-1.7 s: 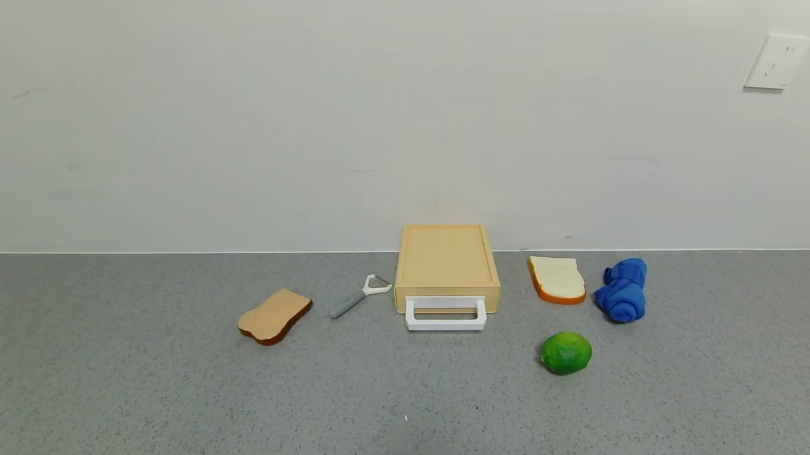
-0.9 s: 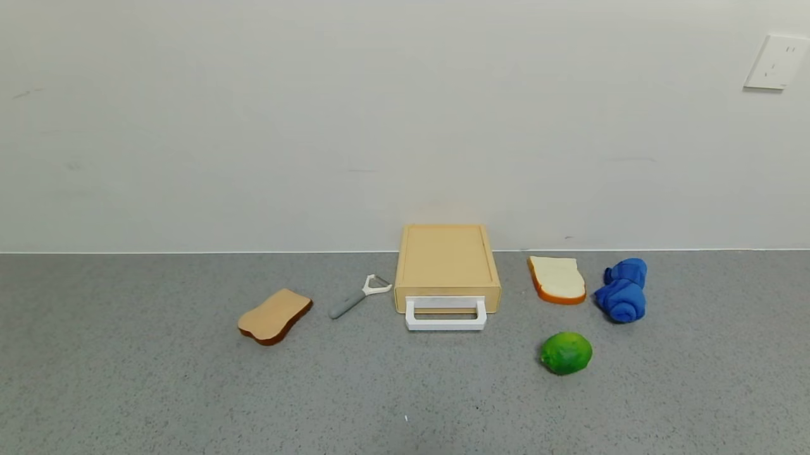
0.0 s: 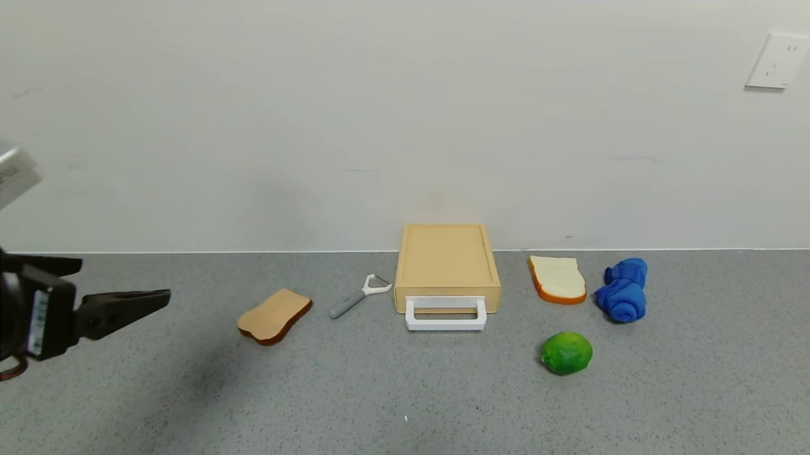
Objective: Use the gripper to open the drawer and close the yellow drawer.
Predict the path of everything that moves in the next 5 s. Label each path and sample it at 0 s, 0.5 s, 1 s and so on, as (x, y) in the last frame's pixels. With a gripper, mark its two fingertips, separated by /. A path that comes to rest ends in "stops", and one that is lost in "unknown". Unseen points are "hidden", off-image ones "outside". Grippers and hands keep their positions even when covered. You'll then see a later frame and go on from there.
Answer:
robot's left gripper: (104, 268)/(183, 297) (239, 241)/(293, 269) (317, 258)/(361, 289) (343, 267)/(354, 274) (366, 280)/(368, 282) (409, 288)/(412, 290) (437, 301)/(439, 302) (454, 306)/(455, 308) (455, 307)/(457, 308) (453, 307)/(455, 309) (448, 306)/(450, 307)

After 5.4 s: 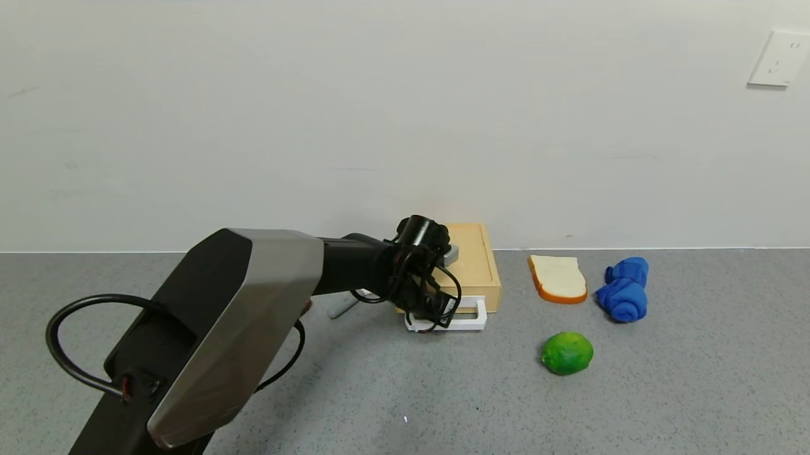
yellow drawer with white handle: (447, 281) (447, 288) (448, 295) (448, 303) (449, 311) (449, 322) (450, 336) (452, 344) (453, 350) stops
robot's left gripper: (441, 314)/(443, 315) (438, 325)/(440, 326) (434, 337)/(436, 338) (431, 349)/(434, 350) (431, 367)/(434, 368) (430, 381)/(433, 382) (428, 399)/(432, 400) (432, 406)/(435, 407) (429, 414)/(433, 415) (430, 390)/(434, 391) (375, 317)/(379, 317)

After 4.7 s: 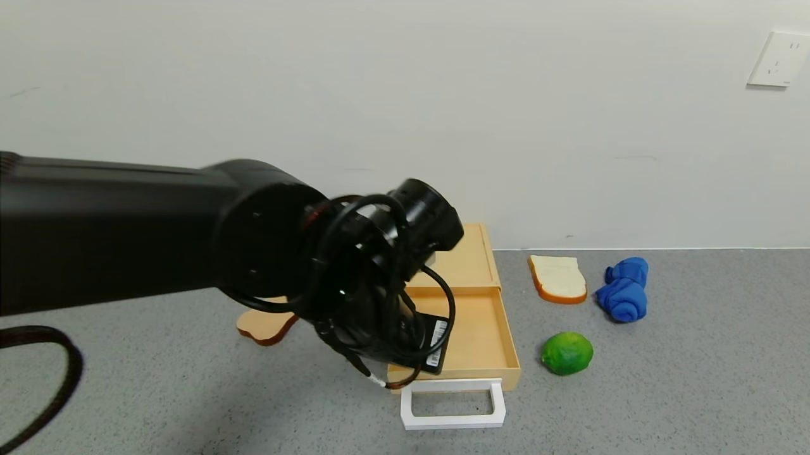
robot's left gripper: (415, 358)/(419, 359) (347, 299)/(351, 300) (328, 268)/(331, 268) (326, 274)/(329, 274) (324, 275)/(327, 275) (342, 282)/(346, 283) (376, 308)/(380, 308) (411, 351)/(415, 351) (439, 380)/(443, 380) (446, 393)/(450, 393) (448, 401)/(452, 401)

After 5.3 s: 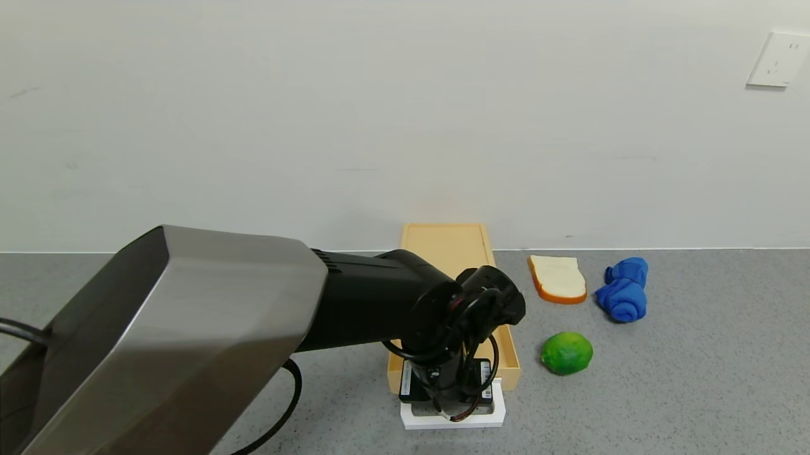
yellow drawer with white handle: (453, 351) (453, 351) (453, 351) (453, 348) (452, 334) (452, 325) (451, 316) (449, 308) (449, 299) (448, 291) (447, 283)
robot's left gripper: (449, 402)/(453, 402) (451, 406)/(454, 406) (448, 397)/(452, 397) (448, 385)/(451, 385) (446, 370)/(450, 370) (446, 359)/(449, 359) (445, 347)/(448, 347) (447, 336)/(450, 336) (447, 324)/(450, 324) (446, 313)/(449, 313) (444, 305)/(447, 305)

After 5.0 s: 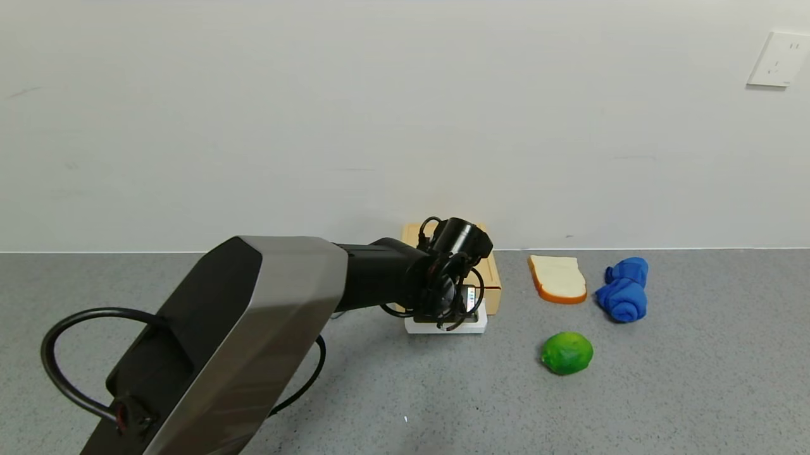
robot's left gripper: (444, 305)/(447, 305) (444, 300)/(447, 300) (443, 300)/(446, 301) (441, 295)/(444, 295) (431, 300)/(434, 301) (414, 289)/(417, 289) (378, 281)/(380, 282) (356, 279)/(379, 286) (344, 278)/(387, 291) (312, 267)/(363, 280) (229, 279)/(295, 292)

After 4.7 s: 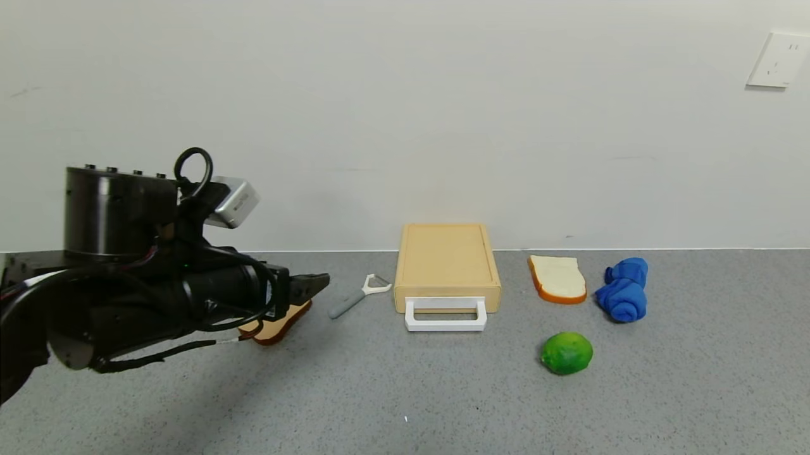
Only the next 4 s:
robot's left gripper: (272, 269)/(330, 282) (184, 287)/(258, 298) (64, 328)/(157, 336) outside/(47, 442) outside outside outside outside outside

